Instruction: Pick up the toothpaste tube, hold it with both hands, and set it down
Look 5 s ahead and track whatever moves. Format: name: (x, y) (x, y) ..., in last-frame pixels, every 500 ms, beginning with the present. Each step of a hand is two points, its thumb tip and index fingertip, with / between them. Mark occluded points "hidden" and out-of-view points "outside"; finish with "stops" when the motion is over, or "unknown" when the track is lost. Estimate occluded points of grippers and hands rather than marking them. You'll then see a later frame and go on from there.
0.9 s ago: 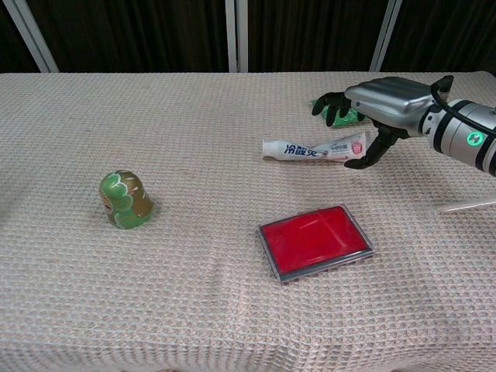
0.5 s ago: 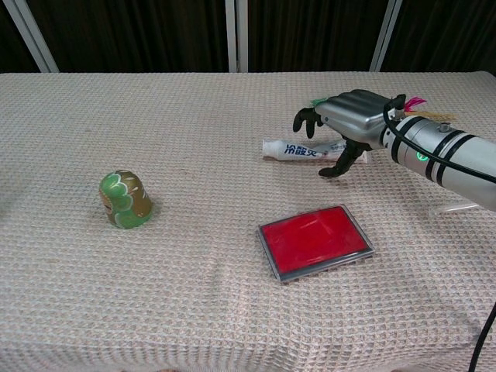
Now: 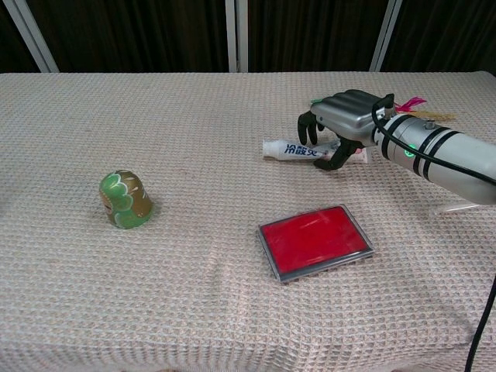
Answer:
white floral toothpaste tube: (317, 150) (313, 140) (305, 130) (296, 94) (276, 80) (250, 80) (230, 81) (227, 82) (223, 82) (219, 84) (218, 86)
right robot hand: (315, 163)/(304, 143) (313, 146)/(304, 131) (307, 131)/(299, 117) (305, 83)/(290, 74) (287, 65)/(270, 56) (260, 63)/(244, 56) (241, 64)/(226, 56) (237, 65)/(222, 57) (233, 66)/(218, 58) (230, 68)/(215, 59) (229, 69)/(214, 60)
left robot hand: outside outside outside (32, 82)/(47, 4) (124, 84)/(156, 12) (178, 63)/(204, 8) (189, 63)/(207, 16) (187, 59)/(205, 15) (187, 54)/(202, 14) (186, 54)/(200, 15) (185, 59)/(200, 18)

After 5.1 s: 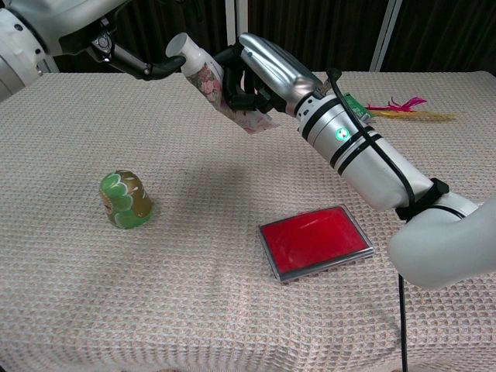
white floral toothpaste tube: (218, 87) (219, 90) (220, 91) (220, 91) (222, 91) (223, 92) (221, 95) (231, 102) (262, 112) (263, 139) (263, 139)
right robot hand: (229, 70)/(214, 60) (231, 72)/(215, 64) (232, 73)/(215, 64) (233, 72)/(215, 64) (234, 72)/(216, 64) (234, 73)/(216, 65) (231, 77)/(213, 69) (239, 86)/(221, 79) (266, 98)/(249, 92) (284, 150)/(250, 109) (419, 81)/(392, 18)
left robot hand: (184, 60)/(200, 19) (184, 64)/(201, 23) (180, 67)/(198, 28) (177, 67)/(191, 36) (172, 56)/(187, 34) (167, 39)/(187, 24) (168, 29)/(195, 17) (144, 24)/(169, 13) (69, 5)/(87, 0) (0, 27)/(23, 20) outside

